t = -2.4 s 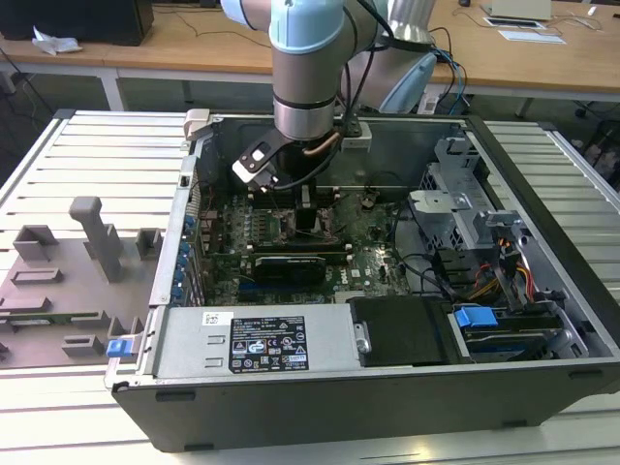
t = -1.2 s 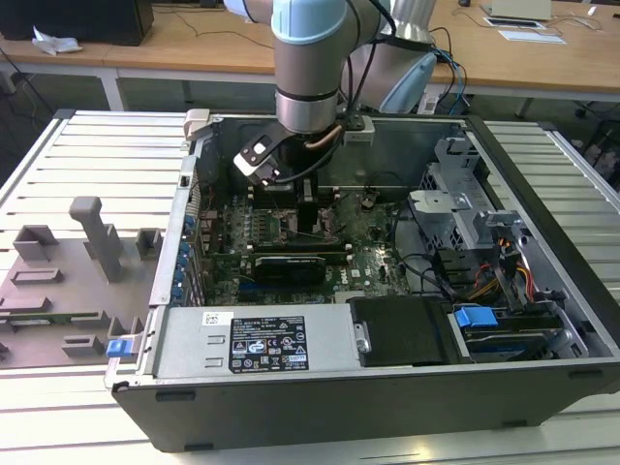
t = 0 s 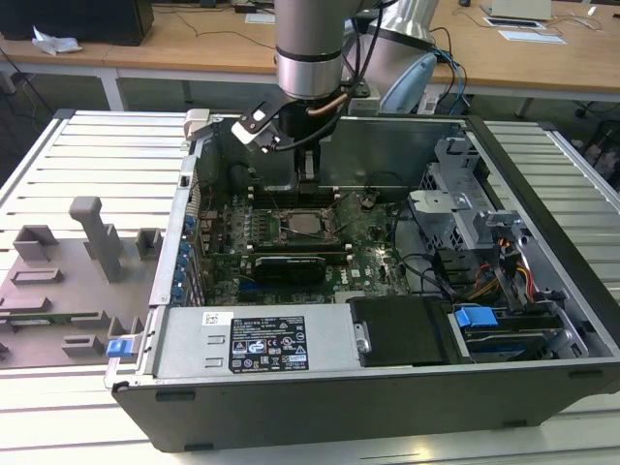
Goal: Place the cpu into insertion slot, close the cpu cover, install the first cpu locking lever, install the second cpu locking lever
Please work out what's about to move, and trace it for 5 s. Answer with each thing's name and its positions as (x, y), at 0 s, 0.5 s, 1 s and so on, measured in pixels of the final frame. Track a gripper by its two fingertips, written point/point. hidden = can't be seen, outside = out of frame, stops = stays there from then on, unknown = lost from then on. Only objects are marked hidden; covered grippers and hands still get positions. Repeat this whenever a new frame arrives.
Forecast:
gripper: (305, 201)/(305, 201) (306, 192)/(306, 192) (307, 184)/(307, 184) (307, 184)/(307, 184) (307, 184)/(307, 184) (313, 184)/(312, 184) (325, 184)/(325, 184) (334, 184)/(334, 184) (342, 184)/(342, 184) (350, 184)/(350, 184) (358, 184)/(358, 184)

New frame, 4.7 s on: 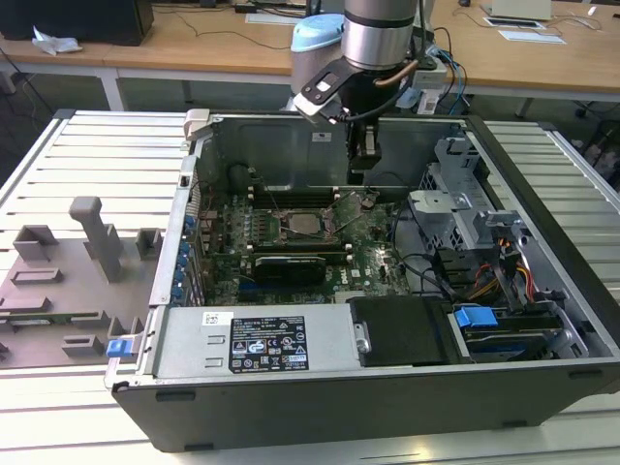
first metal CPU locking lever: (348, 223) (348, 223) (348, 223) (348, 223) (348, 223) (348, 223) (348, 223) (348, 223) (348, 223) (341, 220) (333, 217)
gripper: (354, 184)/(354, 184) (360, 184)/(360, 184) (366, 184)/(366, 184) (374, 184)/(374, 184) (382, 184)/(382, 184) (385, 184)/(385, 184) (383, 187)/(383, 187) (381, 194)/(381, 193) (377, 199)/(377, 199) (360, 204)/(360, 204) (347, 204)/(347, 204)

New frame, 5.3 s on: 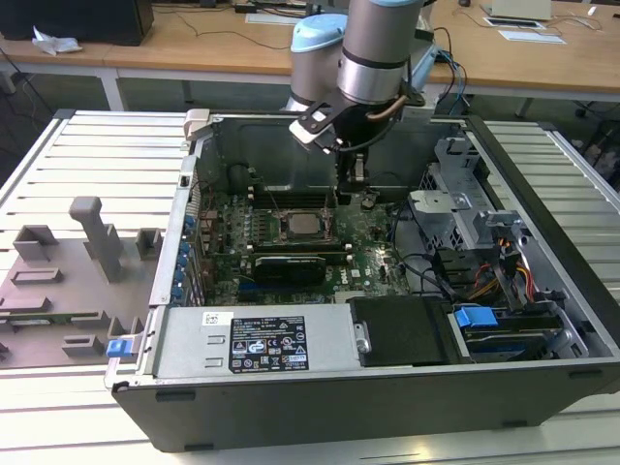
first metal CPU locking lever: (327, 215) (321, 221) (314, 227) (307, 232) (307, 235) stops
gripper: (339, 204)/(339, 203) (327, 204)/(327, 204) (304, 210)/(304, 210) (288, 223)/(288, 223) (286, 228)/(286, 228) (293, 225)/(293, 225) (303, 219)/(303, 219) (304, 208)/(304, 208) stops

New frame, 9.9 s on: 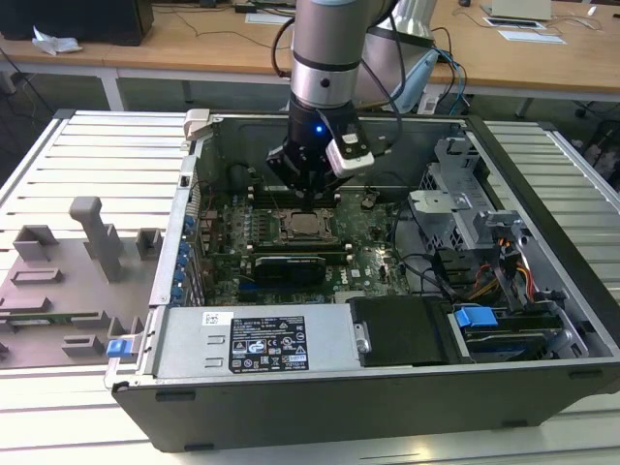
gripper: (308, 210)/(308, 210) (308, 211)/(308, 211) (310, 211)/(310, 211) (311, 210)/(310, 210) (312, 199)/(311, 199) (310, 199)/(309, 199) (289, 199)/(288, 199) (270, 200)/(270, 200) (259, 195)/(259, 195) (257, 188)/(256, 188) (258, 185)/(258, 185)

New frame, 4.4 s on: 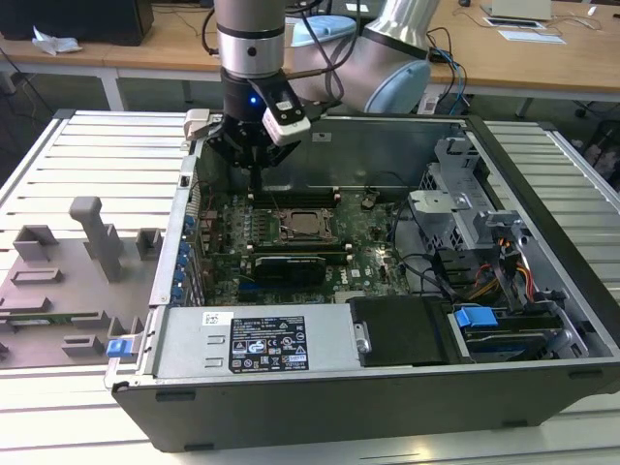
second metal CPU locking lever: (272, 199) (272, 199) (282, 200) (298, 202) (298, 202) (298, 202) (298, 202) (298, 202) (299, 204) (301, 206) (302, 209)
gripper: (257, 189)/(256, 189) (257, 185)/(257, 185) (275, 186)/(275, 186) (281, 191)/(281, 191) (281, 186)/(281, 186) (285, 190)/(285, 190) (286, 193)/(286, 193) (287, 197)/(287, 197) (293, 200)/(293, 200) (300, 202)/(299, 202) (308, 205)/(308, 205)

